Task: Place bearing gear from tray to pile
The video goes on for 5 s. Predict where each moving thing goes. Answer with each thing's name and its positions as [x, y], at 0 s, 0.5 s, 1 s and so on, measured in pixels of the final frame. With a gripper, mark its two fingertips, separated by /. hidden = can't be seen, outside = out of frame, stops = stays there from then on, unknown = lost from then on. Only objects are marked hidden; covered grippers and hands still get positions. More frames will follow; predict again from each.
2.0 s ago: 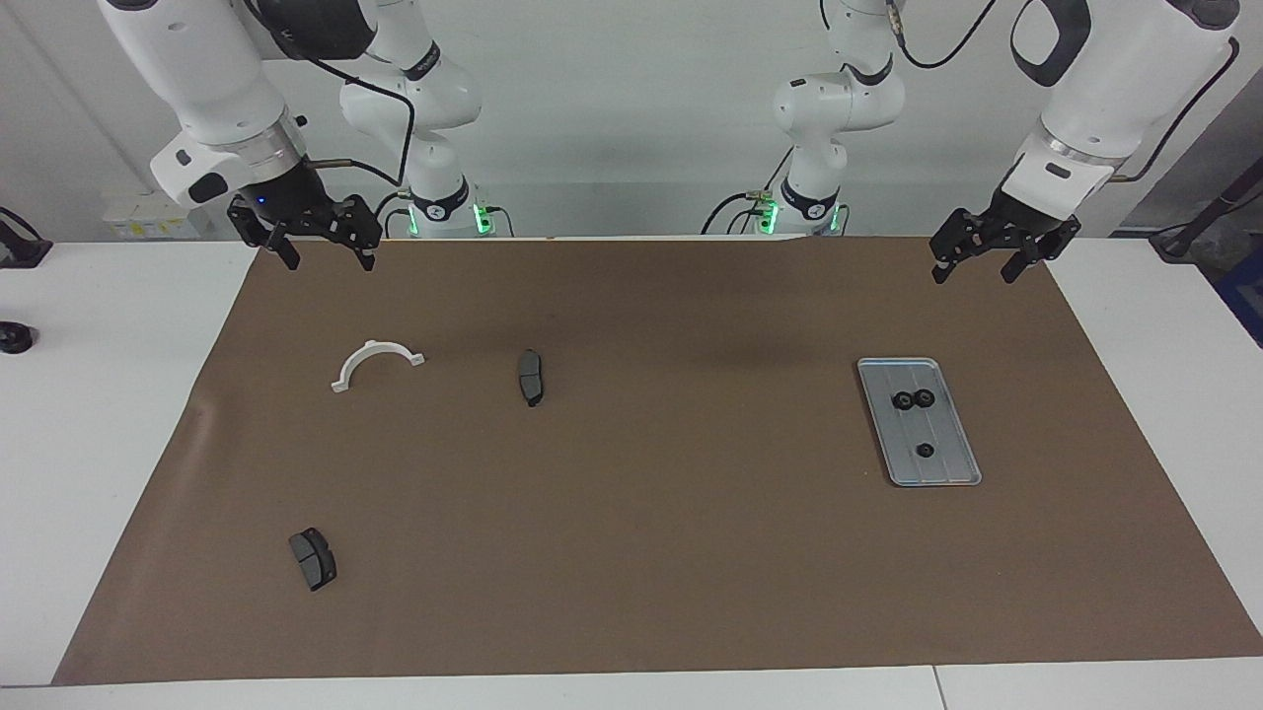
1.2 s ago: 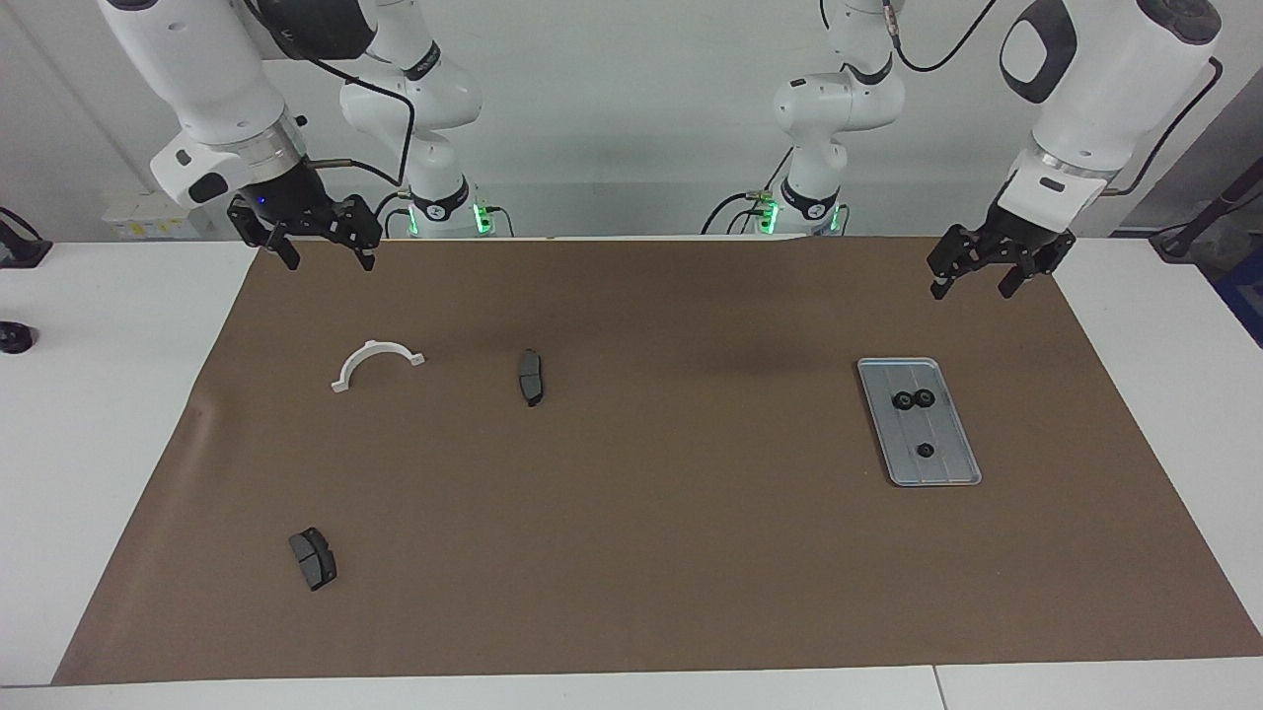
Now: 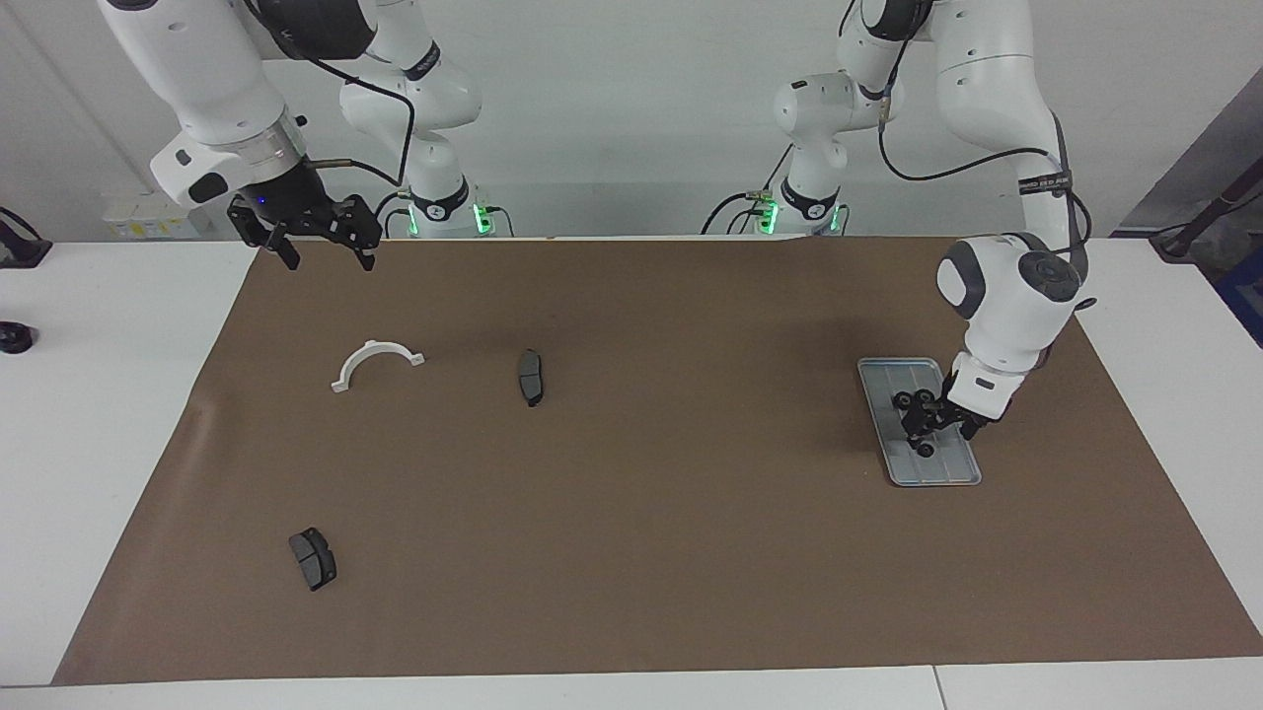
small black bearing gear: [924, 450] [924, 450] [922, 449] [899, 447] [877, 445] [766, 442] [661, 444] stops
robot's left gripper: [917, 447]/[966, 437] [922, 453]/[947, 448] [919, 458]/[943, 453] [922, 457]/[934, 455] [909, 448]/[921, 444] [749, 448]/[761, 443] [656, 450]/[668, 447] [651, 452]/[683, 443] [755, 426]/[799, 399] [885, 418]/[914, 382] [908, 408]/[923, 369]
robot's right gripper: [297, 265]/[367, 266] [297, 265]/[367, 266] [273, 263]/[341, 267] [280, 257]/[349, 260] [269, 261]/[340, 266] [279, 273]/[349, 277] [286, 275]/[355, 282] [302, 271]/[371, 276] [303, 279]/[372, 283] [359, 354]/[426, 357] [476, 426]/[540, 430]

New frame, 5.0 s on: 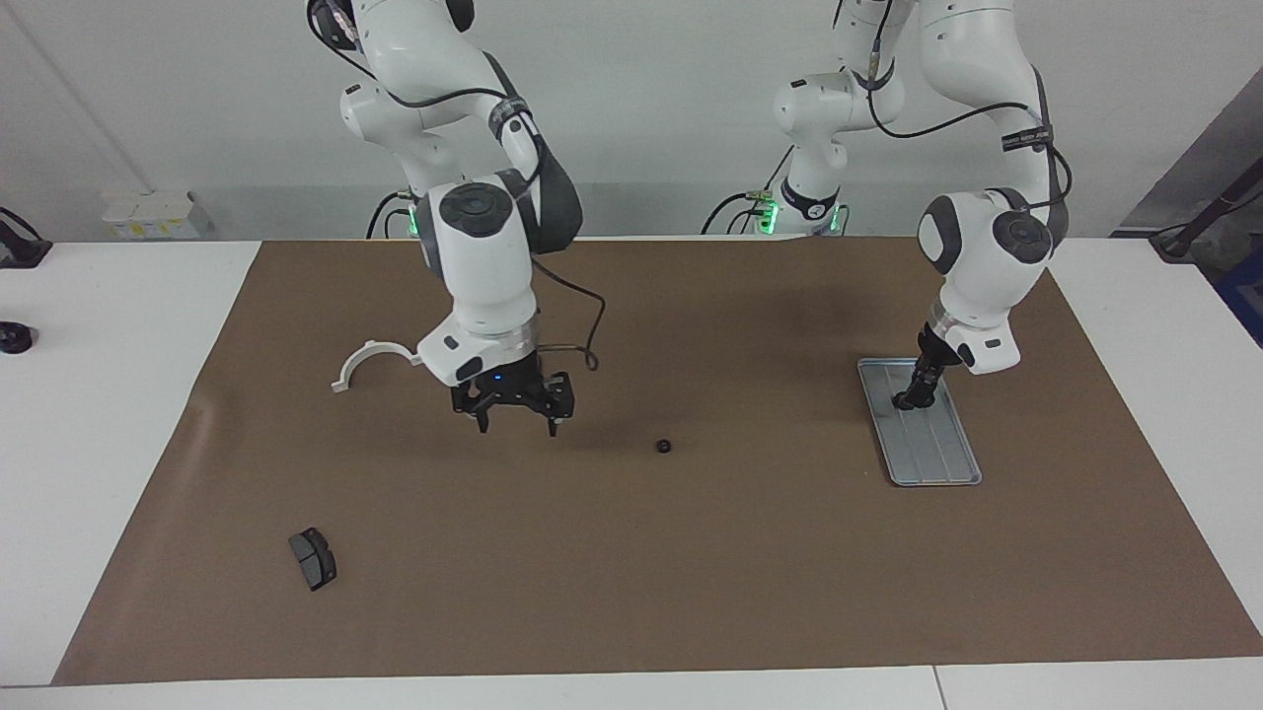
robot's left gripper: [909, 408]/[922, 372] [910, 417]/[914, 389] [910, 419]/[913, 396] [910, 420]/[911, 405] [914, 422]/[916, 407] [929, 410]/[940, 397] stops
robot's right gripper: [489, 429]/[552, 432] [587, 460]/[648, 461] [642, 456]/[700, 452] [641, 456]/[699, 453] [639, 452]/[694, 449] [637, 449]/[690, 446] [648, 450]/[682, 448] [652, 452]/[677, 451] stops

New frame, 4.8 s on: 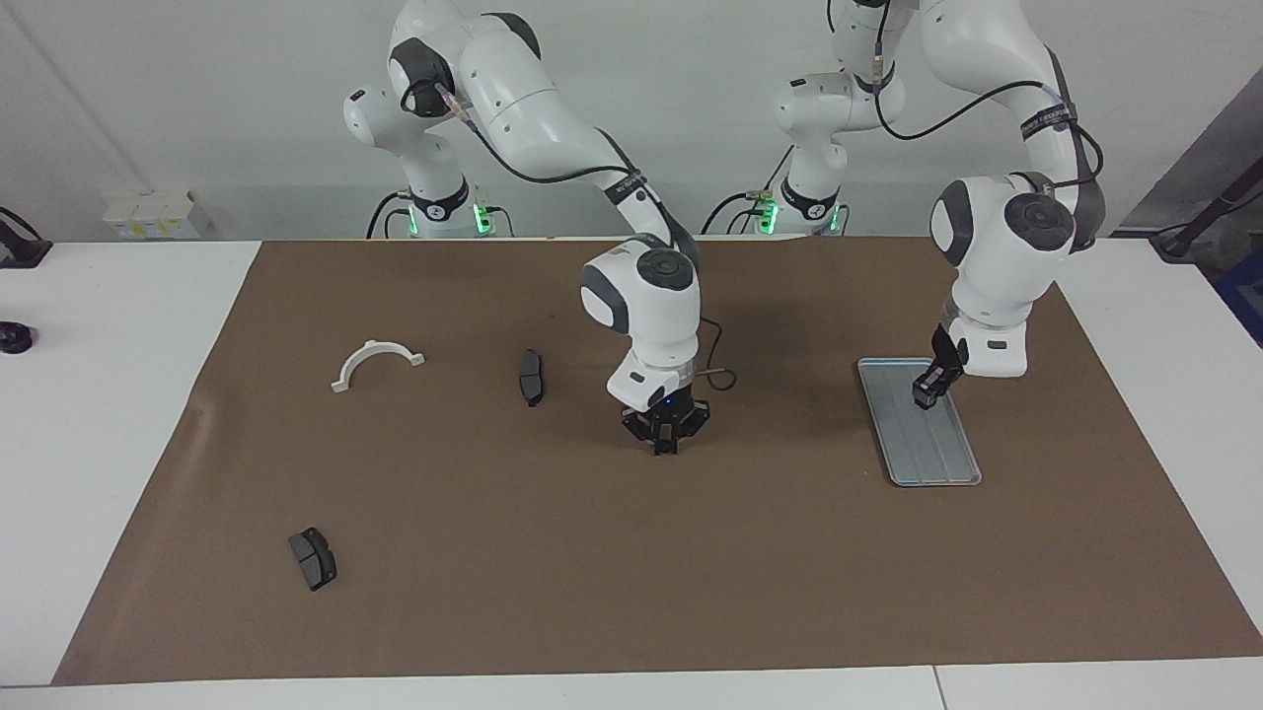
small black bearing gear: [663, 446] [663, 450] [548, 485] [430, 513] [350, 521] [368, 511] stops
large black bearing gear: [924, 400] [924, 400] [839, 405] [739, 419] [646, 453] stops
robot's left gripper: [925, 406]/[938, 394] [925, 407]/[938, 395] [880, 411]/[896, 401] [728, 422]/[747, 418] [640, 462]/[658, 458] [631, 462]/[655, 457] [632, 456]/[678, 442] [773, 423]/[812, 394] [900, 422]/[921, 383] [931, 409]/[949, 375] [924, 410]/[937, 387]
robot's right gripper: [658, 452]/[672, 451] [656, 454]/[670, 453] [570, 483]/[585, 483] [415, 519]/[431, 521] [343, 521]/[358, 525] [359, 510]/[377, 515] [363, 505]/[403, 516] [476, 510]/[518, 516] [583, 481]/[630, 479] [625, 469]/[670, 465] [630, 466]/[664, 462]

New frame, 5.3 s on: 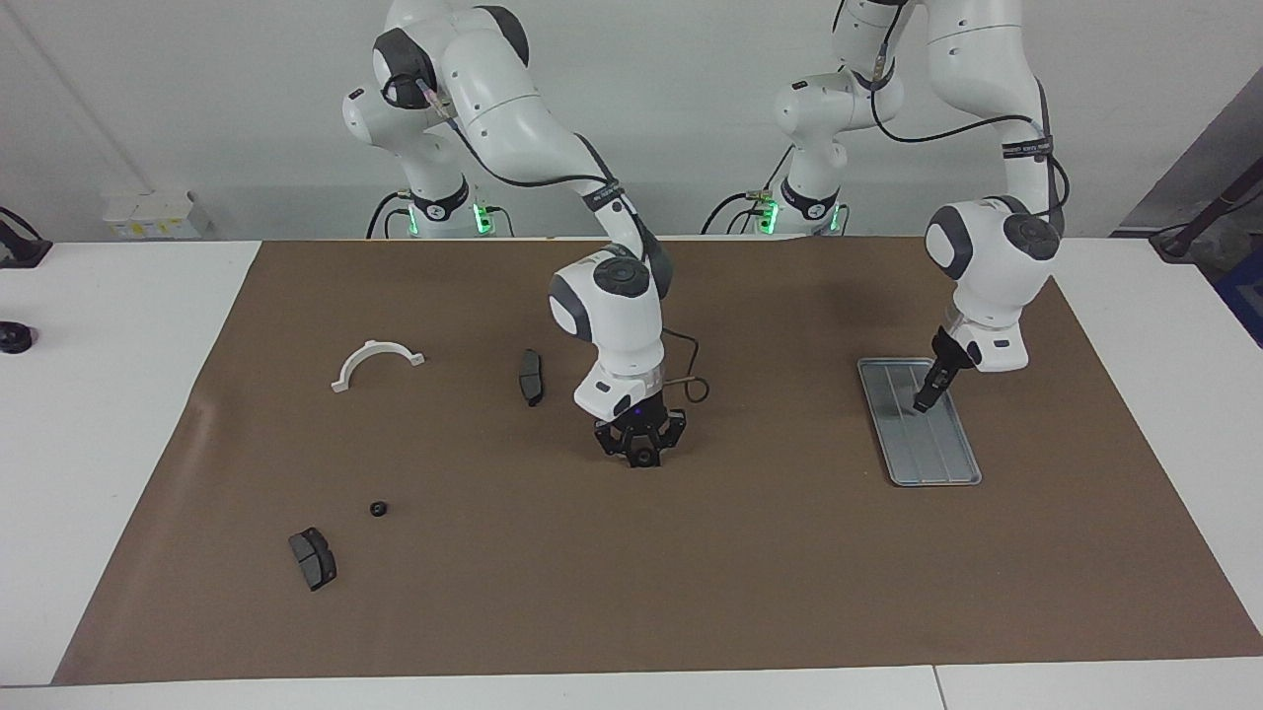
large black bearing gear: [643, 458] [629, 462] [493, 498] [415, 488] [408, 465] [428, 443] stops
large black bearing gear: [924, 398] [926, 400] [928, 401] [852, 409] [740, 431] [648, 455] stops
robot's left gripper: [922, 411]/[935, 388] [929, 410]/[936, 398] [930, 411]/[938, 399] [877, 416]/[891, 406] [698, 440]/[714, 433] [641, 463]/[657, 457] [625, 459]/[665, 445] [674, 462]/[718, 443] [818, 448]/[867, 432] [913, 435]/[966, 426] [912, 363]/[971, 365]
robot's right gripper: [633, 466]/[655, 464] [626, 466]/[647, 464] [483, 503]/[506, 503] [379, 497]/[402, 500] [392, 461]/[412, 466] [411, 442]/[434, 449] [396, 447]/[442, 459] [479, 472]/[530, 475] [576, 476]/[625, 471] [633, 468]/[679, 459] [621, 464]/[663, 454]

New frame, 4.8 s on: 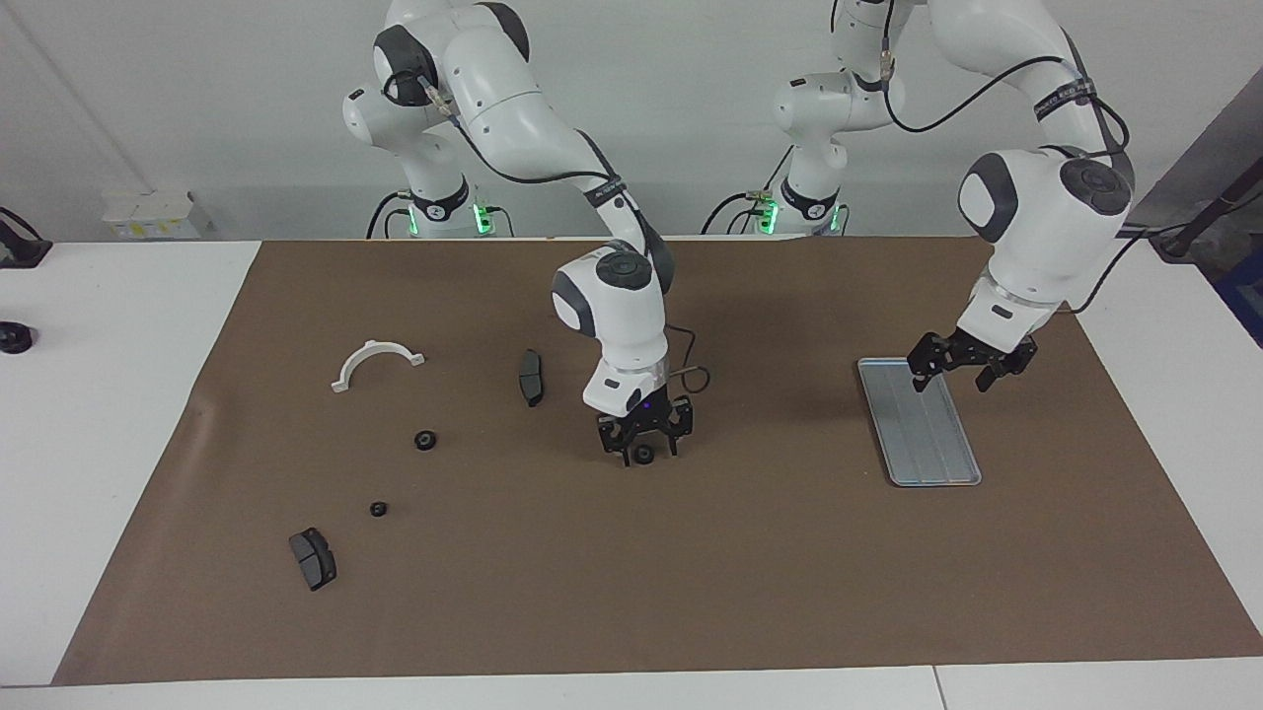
large black bearing gear: [643, 454] [639, 456] [636, 456] [522, 491] [427, 517] [426, 530] [437, 531] stops
robot's left gripper: [922, 390]/[981, 389] [909, 321]/[971, 325] [930, 271]/[998, 277] [927, 278]/[993, 284] [930, 278]/[996, 284] [944, 269]/[1012, 274] stops
robot's right gripper: [629, 463]/[672, 454] [621, 465]/[654, 458] [626, 464]/[646, 460] [529, 495]/[550, 493] [392, 525]/[415, 525] [414, 536]/[436, 535] [413, 526]/[465, 524] [381, 456]/[438, 456] [269, 334]/[332, 343] [261, 298]/[328, 309] [262, 308]/[328, 313]

